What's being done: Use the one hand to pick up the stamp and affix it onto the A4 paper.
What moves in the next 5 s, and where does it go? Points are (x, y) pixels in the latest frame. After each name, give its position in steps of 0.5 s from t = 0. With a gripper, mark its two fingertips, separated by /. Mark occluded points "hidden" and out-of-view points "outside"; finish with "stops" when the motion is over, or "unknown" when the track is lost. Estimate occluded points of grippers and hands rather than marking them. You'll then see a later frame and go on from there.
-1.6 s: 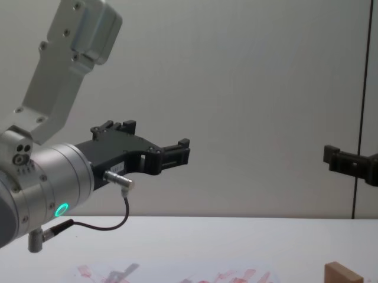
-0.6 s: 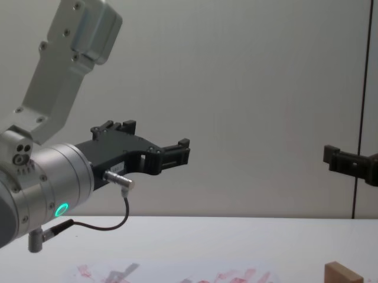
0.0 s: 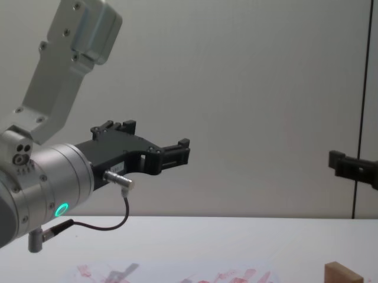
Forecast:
robot's right gripper: (329, 159)/outside (353, 210)/outside (339, 253)/outside (313, 275)/(360, 254) outside/(344, 263) outside/(345, 271) outside/(347, 273) (299, 282)/(347, 264) (302, 272)/(351, 257) (304, 271)/(353, 256) (306, 277)/(354, 261)

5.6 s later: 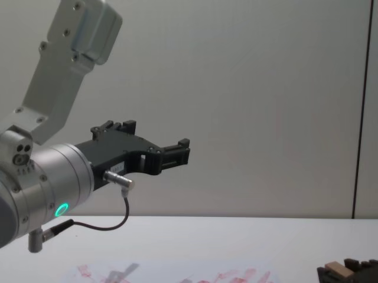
wooden stamp: (344, 280) (342, 278) (308, 226) (265, 212) (239, 243) (224, 282) (220, 282) (221, 239) (276, 192) (325, 208) (347, 241)
robot's right gripper: (318, 275)/(342, 267) (325, 270)/(336, 266) (296, 209)/(307, 206) (246, 193)/(257, 191) (221, 248)/(231, 243) outside outside (206, 235)/(217, 231) (265, 174)/(275, 172) (314, 199)/(324, 196) (336, 235)/(347, 231)

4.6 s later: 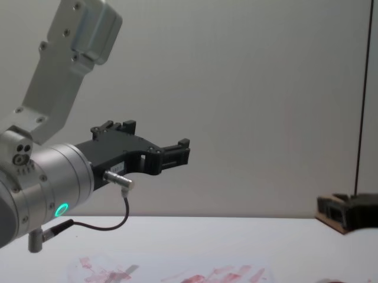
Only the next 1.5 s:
wooden stamp: (334, 214) (350, 247) (349, 273) (348, 279)
robot's right gripper: (320, 206)/(331, 203) (338, 241)/(348, 237) (335, 261)/(345, 256) (322, 272)/(351, 258)

